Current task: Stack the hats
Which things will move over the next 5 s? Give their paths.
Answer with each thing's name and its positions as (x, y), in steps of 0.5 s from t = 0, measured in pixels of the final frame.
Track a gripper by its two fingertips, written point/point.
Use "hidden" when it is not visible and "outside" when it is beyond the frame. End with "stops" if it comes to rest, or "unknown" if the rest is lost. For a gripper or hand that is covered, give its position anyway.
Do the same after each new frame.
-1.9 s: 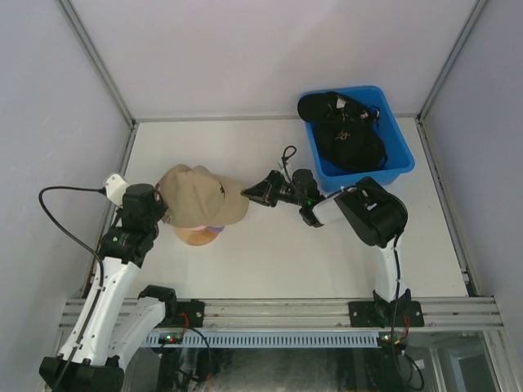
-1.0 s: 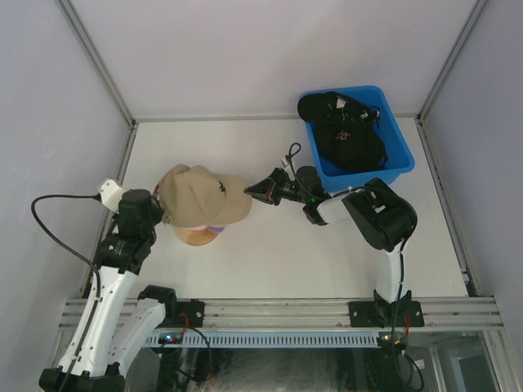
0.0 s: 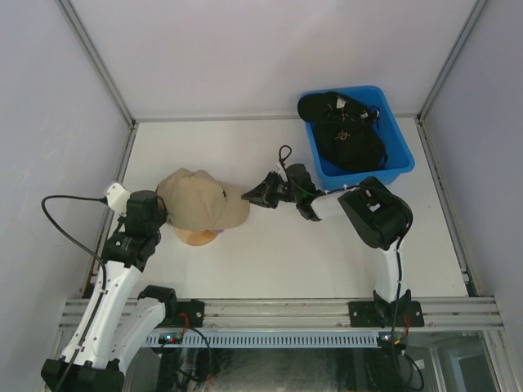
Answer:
robot's left gripper: (151, 213)/(154, 210) (151, 213)/(154, 210) (148, 216)/(153, 210) (141, 226)/(151, 214) (136, 227)/(150, 210) (131, 221)/(144, 203) (127, 207)/(140, 188) (137, 194)/(149, 175) (143, 191)/(153, 173) stops
robot's right gripper: (244, 198)/(245, 199) (241, 202)/(242, 203) (249, 212)/(253, 214) (255, 209)/(259, 211) (255, 197)/(259, 198) (258, 180)/(263, 180) (305, 106)/(313, 107) (314, 109)/(326, 110) (314, 116)/(330, 114) (312, 123)/(328, 119) (315, 123)/(330, 118)

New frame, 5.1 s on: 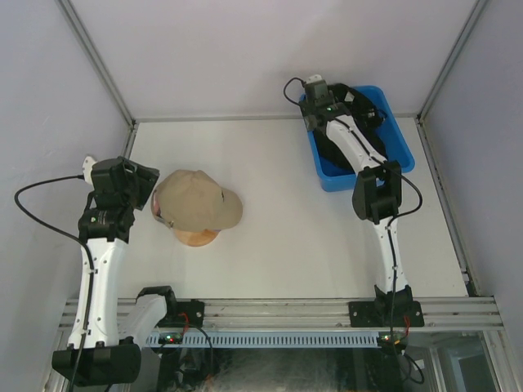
black cap with white logo: (345, 105) (348, 104) (351, 103) (351, 100) (333, 97) (286, 99) (246, 95) (227, 87) (216, 95) (209, 97) (208, 99)
robot's left gripper: (147, 188)/(155, 171) (149, 189)/(158, 172) (150, 188)/(158, 171) (150, 191)/(158, 173) (149, 189)/(156, 172) (166, 182)/(169, 166) (193, 166)/(191, 153) (199, 159)/(189, 146) (187, 156)/(171, 146) (195, 155)/(181, 145) (195, 156)/(183, 148)
robot's right gripper: (317, 124)/(332, 119) (321, 129)/(335, 124) (327, 121)/(335, 119) (336, 113)/(336, 112) (325, 97)/(326, 96) (296, 100)/(296, 99) (283, 83)/(283, 83) (271, 80)/(271, 80) (270, 81)/(269, 81) (266, 84)/(265, 84) (263, 85)/(262, 86)

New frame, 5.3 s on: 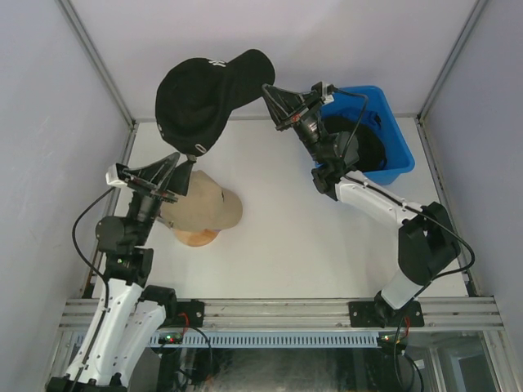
black cap with white logo: (207, 100) (198, 109) (193, 124) (195, 141) (198, 159) (192, 167) (189, 159) (189, 132) (190, 140) (187, 144) (180, 147)
robot's left gripper: (191, 158)/(179, 152) (197, 155)/(191, 149) (170, 159)/(170, 159) (167, 183)/(167, 183) (159, 188)/(159, 188) (152, 191)/(152, 191) (146, 173)/(146, 173) (146, 161)/(146, 161) (146, 171)/(151, 166) (151, 180)/(156, 174) (150, 174)/(153, 168)
robot's right gripper: (261, 87)/(261, 87) (250, 94)/(250, 94) (247, 107)/(247, 108) (246, 134)/(246, 135) (249, 150)/(248, 151) (243, 162)/(242, 162) (238, 156)/(238, 157) (239, 124)/(239, 125) (237, 130)/(237, 130) (231, 132)/(231, 132) (225, 137)/(225, 138)

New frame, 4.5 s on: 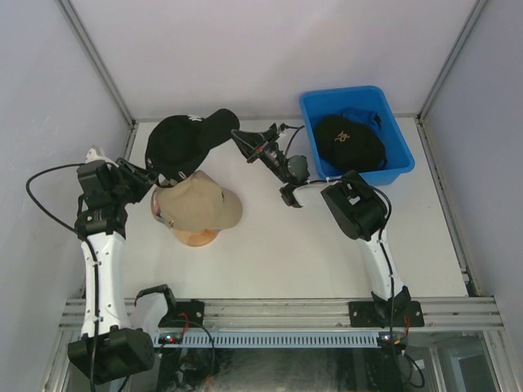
black cap with white logo: (186, 145) (180, 147) (182, 145) (181, 143) (181, 142) (174, 137) (167, 142) (165, 152) (172, 161) (180, 165) (187, 170)
robot's left gripper: (151, 180)/(156, 173) (151, 173)/(153, 168) (154, 183)/(157, 173) (156, 186)/(157, 174) (148, 172)/(144, 160) (148, 173)/(142, 159) (141, 167)/(134, 153) (130, 175)/(123, 166) (126, 171)/(126, 170) (134, 168)/(134, 168) (141, 167)/(141, 167)
robot's right gripper: (230, 132)/(230, 132) (225, 137)/(225, 137) (228, 130)/(228, 131) (228, 127)/(228, 128) (227, 126)/(227, 126) (222, 125)/(222, 126) (214, 131)/(214, 131) (213, 148)/(212, 149) (220, 157)/(220, 157) (231, 166)/(231, 166) (234, 178)/(234, 179)

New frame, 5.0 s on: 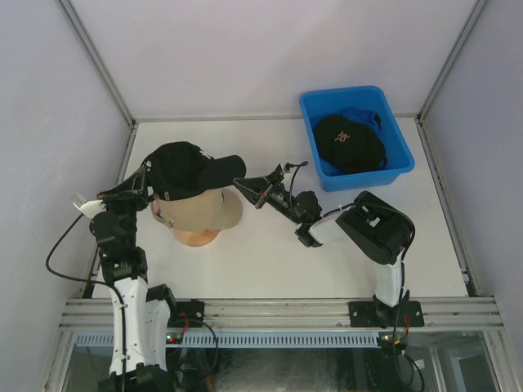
black cap with white logo: (188, 171) (193, 179) (194, 184) (198, 190) (197, 190) (197, 190) (197, 189) (198, 189) (198, 191) stops
robot's left gripper: (142, 168)/(142, 168) (146, 173)/(146, 173) (150, 181)/(150, 181) (151, 184)/(151, 184) (155, 185)/(155, 185) (158, 185)/(158, 185) (158, 183)/(158, 183) (160, 182)/(160, 182) (157, 176)/(157, 176) (155, 176)/(155, 176) (149, 189)/(150, 182)
robot's right gripper: (234, 180)/(233, 180) (234, 193)/(234, 193) (233, 199)/(233, 199) (235, 210)/(235, 211) (245, 214)/(246, 221) (262, 188)/(262, 196) (247, 174)/(251, 181) (240, 179)/(243, 186) (237, 182)/(237, 183) (239, 185)/(239, 186) (240, 187)/(240, 188)

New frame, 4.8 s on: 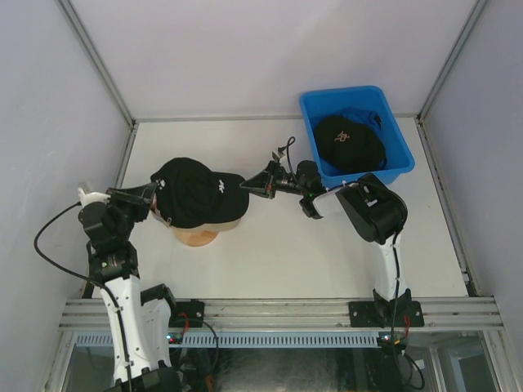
black cap with white logo: (199, 194) (199, 195) (199, 195) (198, 195) (198, 195) (197, 195) (195, 194) (195, 194) (191, 201) (191, 204) (191, 206)
robot's left gripper: (153, 186)/(154, 184) (137, 198)/(138, 184) (141, 215)/(146, 201) (141, 210)/(145, 197) (142, 204)/(147, 193) (146, 199)/(149, 193) (149, 199)/(150, 195) (149, 200)/(149, 200) (137, 209)/(137, 209) (138, 212)/(138, 212) (140, 213)/(140, 213)
robot's right gripper: (240, 187)/(240, 188) (240, 188)/(240, 189) (240, 189)/(240, 190) (239, 189)/(240, 190) (238, 188)/(239, 189) (237, 187)/(237, 188) (235, 185)/(235, 186) (234, 185)/(235, 186) (234, 188)/(234, 189) (234, 193)/(235, 194) (234, 199)/(234, 200)

